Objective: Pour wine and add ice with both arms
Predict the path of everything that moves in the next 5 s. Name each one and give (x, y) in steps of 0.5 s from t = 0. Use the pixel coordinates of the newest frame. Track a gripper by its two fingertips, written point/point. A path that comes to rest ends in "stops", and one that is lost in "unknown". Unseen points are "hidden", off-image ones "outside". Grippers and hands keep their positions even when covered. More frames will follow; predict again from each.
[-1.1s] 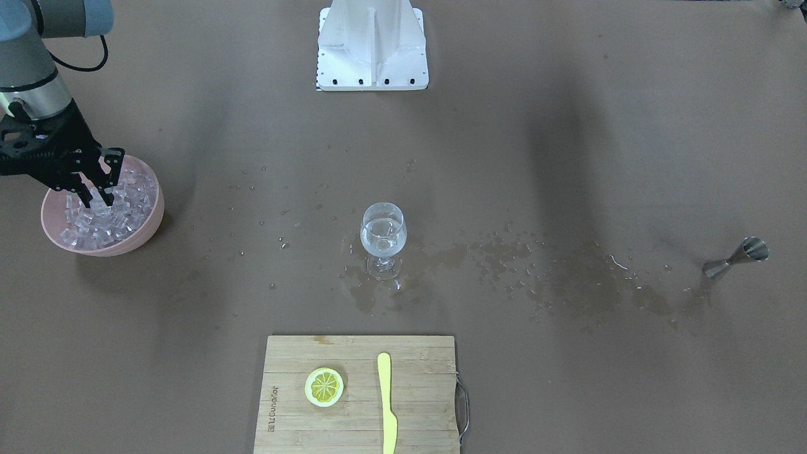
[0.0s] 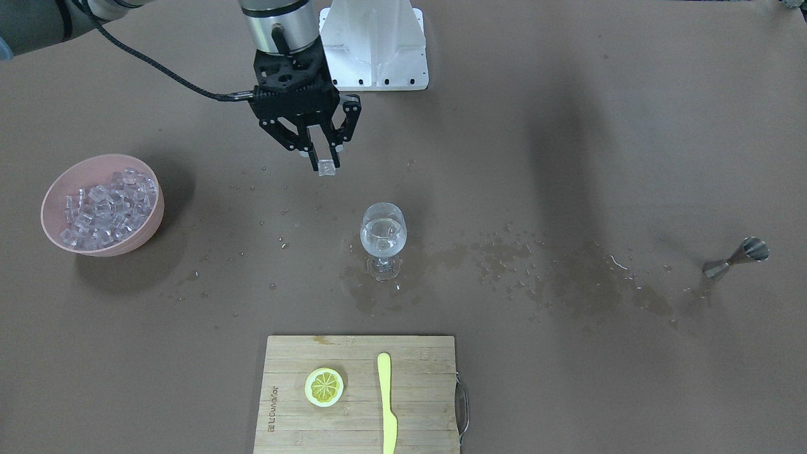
clear ice cube: (327, 168) (355, 187) (382, 206) (383, 229) stops
robot's right gripper: (333, 164)/(316, 167) (386, 196)/(369, 198) (392, 206)/(376, 207) (396, 208)/(371, 209) (410, 201)/(351, 205) (310, 229)/(246, 240) (67, 243)/(1, 265) outside outside outside outside

